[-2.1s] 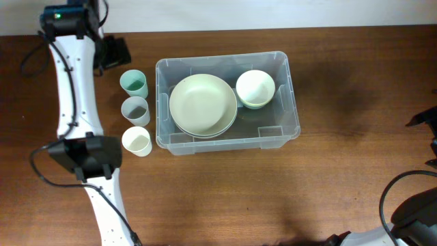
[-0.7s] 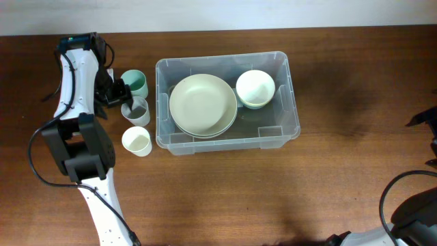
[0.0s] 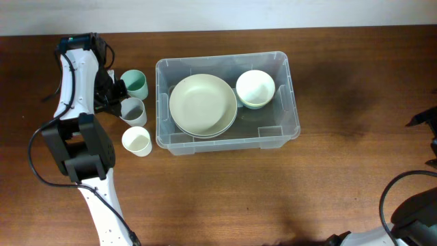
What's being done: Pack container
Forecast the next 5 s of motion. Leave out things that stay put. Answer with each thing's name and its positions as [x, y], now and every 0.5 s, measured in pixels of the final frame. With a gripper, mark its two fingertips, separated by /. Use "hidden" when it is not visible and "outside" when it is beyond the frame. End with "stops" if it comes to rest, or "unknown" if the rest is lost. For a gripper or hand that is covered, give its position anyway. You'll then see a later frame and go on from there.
grey cup: [134, 112] [116, 115] [97, 116] [75, 103] [125, 64] [195, 56] [262, 89] [269, 106] [265, 112] [262, 116] [262, 117]
robot's left gripper: [121, 115]/[121, 115] [115, 117]/[115, 117] [84, 124]/[84, 124] [64, 111]/[64, 111] [66, 60]/[66, 60] [187, 62]/[187, 62] [254, 96]/[254, 96] [254, 105]/[254, 105] [251, 112]/[251, 112] [250, 115]/[250, 115] [250, 116]/[250, 116]

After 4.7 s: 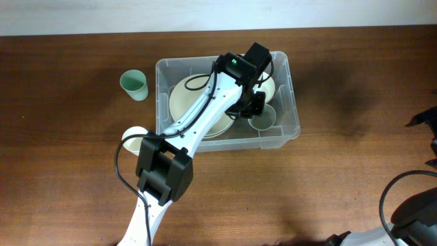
robot's left gripper: [250, 116]/[250, 116] [250, 116]/[250, 116] [248, 116]/[248, 116] [246, 119]/[246, 119] [246, 119]/[247, 119] [245, 116]/[251, 117] [240, 113]/[250, 114] [211, 72]/[238, 75] [101, 66]/[136, 54] [95, 86]/[125, 71] [105, 101]/[133, 88]

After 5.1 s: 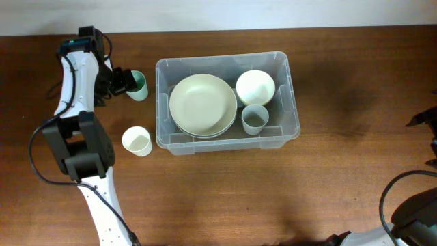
green cup: [135, 85] [133, 89] [131, 86] [144, 70] [184, 46] [255, 81] [252, 105] [254, 104] [255, 105] [258, 111] [256, 116]
robot's left gripper: [107, 104]/[135, 91] [119, 100]/[126, 97] [125, 96]/[125, 96] [106, 62]/[106, 62] [182, 53]/[182, 53] [245, 82]/[245, 82] [240, 101]/[241, 102] [244, 101]/[244, 101] [244, 101]/[245, 102] [248, 107]/[248, 108] [241, 105]/[255, 111]

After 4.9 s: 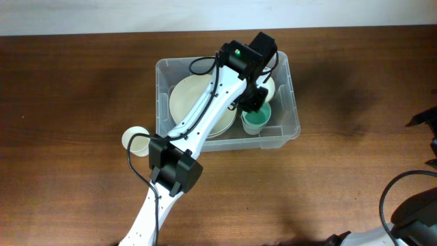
cream cup: [137, 141] [137, 141] [137, 141] [137, 141] [137, 141] [137, 141] [137, 141] [137, 141] [137, 141] [136, 139] [107, 90]
robot's left gripper: [245, 107]/[250, 109] [226, 92]/[257, 105] [171, 62]/[206, 65] [103, 95]/[140, 84] [100, 142]/[131, 124] [98, 147]/[131, 129] [102, 153]/[133, 135] [109, 152]/[135, 136] [119, 152]/[129, 146] [124, 147]/[124, 147] [94, 106]/[94, 106]

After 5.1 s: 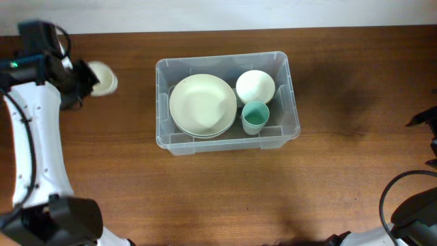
cream cup: [100, 79] [181, 93] [262, 107] [261, 109] [257, 111] stops
robot's left gripper: [90, 88]/[90, 88] [212, 73]/[212, 73] [248, 103]/[248, 103] [247, 102]/[247, 102] [243, 107]/[245, 107] [228, 96]/[261, 105] [161, 90]/[201, 90] [130, 120]/[179, 116] [104, 167]/[154, 163] [122, 147]/[170, 154] [140, 127]/[178, 142]

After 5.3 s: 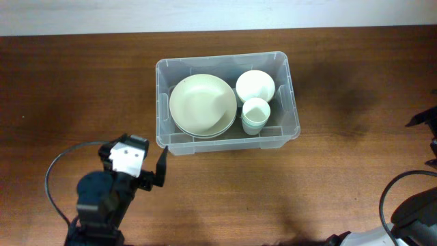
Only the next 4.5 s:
robot's left gripper: [125, 136]/[164, 147] [110, 146]/[152, 154] [102, 148]/[146, 154] [114, 149]/[153, 155] [118, 153]/[156, 159] stops
robot's right gripper: [408, 126]/[426, 160] [408, 126]/[426, 160] [408, 126]/[426, 160] [408, 126]/[426, 160] [408, 126]/[426, 160] [408, 126]/[426, 160] [408, 126]/[426, 160] [395, 119]/[415, 151] [356, 118]/[389, 141] [323, 148]/[357, 152]

